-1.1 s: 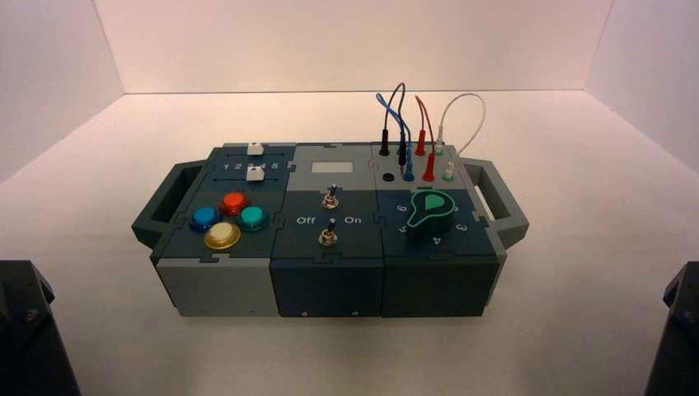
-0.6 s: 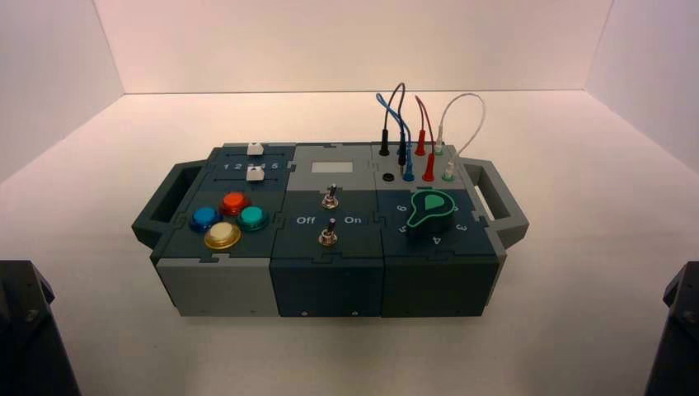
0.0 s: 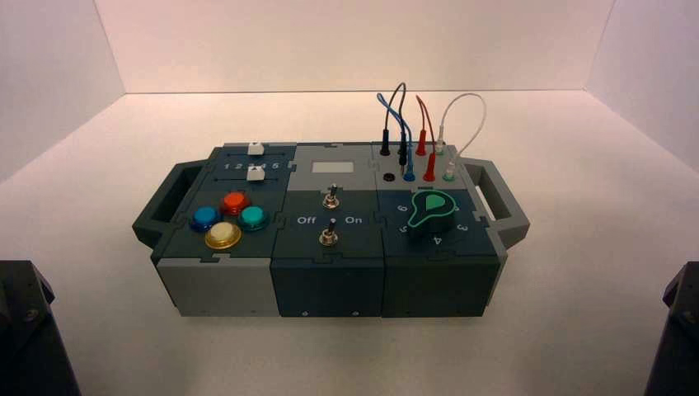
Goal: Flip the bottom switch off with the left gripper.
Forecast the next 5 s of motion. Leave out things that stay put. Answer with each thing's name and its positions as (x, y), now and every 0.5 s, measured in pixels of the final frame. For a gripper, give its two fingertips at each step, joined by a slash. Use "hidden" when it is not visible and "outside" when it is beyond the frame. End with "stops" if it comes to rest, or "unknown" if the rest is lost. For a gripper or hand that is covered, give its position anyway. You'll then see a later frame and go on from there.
left gripper: outside (206, 45)/(213, 39) (241, 87)/(249, 81) (272, 134)/(281, 127) (298, 153)/(306, 147) (329, 199)/(337, 194) (333, 223)/(342, 220) (342, 234)/(351, 231) (347, 234)/(356, 231) (342, 236)/(351, 233) (334, 239)/(342, 237)
right gripper: outside (523, 66)/(528, 72) (498, 138)/(503, 142) (477, 189)/(482, 191) (474, 191)/(480, 193) (469, 186)/(474, 187) stops

